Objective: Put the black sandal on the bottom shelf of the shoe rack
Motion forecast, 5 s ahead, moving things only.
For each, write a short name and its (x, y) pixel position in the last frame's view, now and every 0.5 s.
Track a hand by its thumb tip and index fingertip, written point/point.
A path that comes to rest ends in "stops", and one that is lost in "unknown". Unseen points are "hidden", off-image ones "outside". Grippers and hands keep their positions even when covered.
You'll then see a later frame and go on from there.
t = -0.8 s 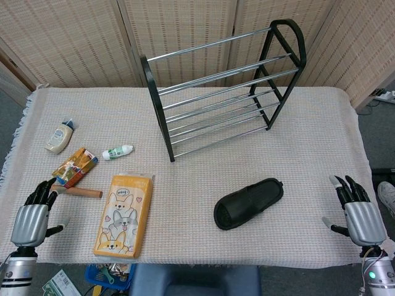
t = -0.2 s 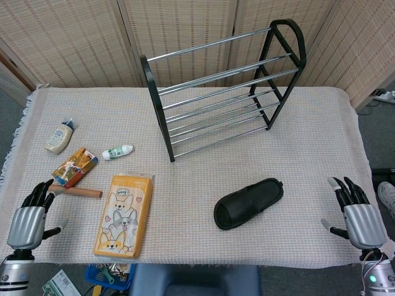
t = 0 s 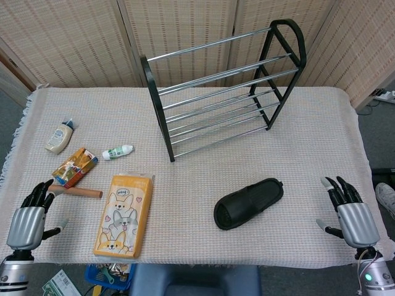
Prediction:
black sandal: (248, 203) (248, 203) (247, 203) (245, 198) (243, 191) (243, 190) (242, 190) (241, 189) (239, 186) (242, 175) (244, 150)
left robot hand: (67, 219)/(64, 189) (65, 221)/(61, 191) (59, 223)/(55, 194) (55, 226)/(50, 196) (56, 226)/(50, 197) (59, 225)/(54, 197) (60, 225)/(55, 197) (59, 226)/(54, 198) (59, 228)/(54, 199) stops
right robot hand: (317, 220)/(322, 178) (275, 218)/(266, 179) (249, 219)/(234, 184) (229, 210)/(212, 176) (229, 197)/(217, 160) (250, 206)/(246, 167) (259, 211)/(258, 172) (256, 208)/(256, 172) (254, 203)/(254, 172) (257, 194)/(259, 165) (259, 170)/(264, 142)

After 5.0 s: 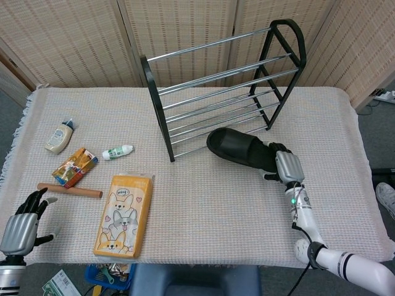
black sandal: (244, 150) (230, 133) (220, 130) (214, 133) (213, 134) (213, 134) (211, 134) (206, 132) (201, 129) stops
left robot hand: (60, 227)/(57, 199) (56, 231)/(53, 202) (51, 231)/(48, 203) (51, 232)/(48, 204) (52, 233)/(49, 205) (54, 233)/(51, 205) (55, 233)/(53, 205) (53, 233)/(51, 206) (52, 234)/(49, 206) (53, 233)/(50, 205) (60, 226)/(57, 199)
right robot hand: (259, 170)/(264, 142) (244, 152)/(249, 126) (232, 149)/(237, 123) (225, 151)/(235, 121) (228, 157)/(238, 121) (237, 167)/(246, 130) (238, 174)/(244, 137) (231, 178)/(234, 141) (223, 181)/(225, 144) (238, 179)/(239, 139) (289, 187)/(296, 146)

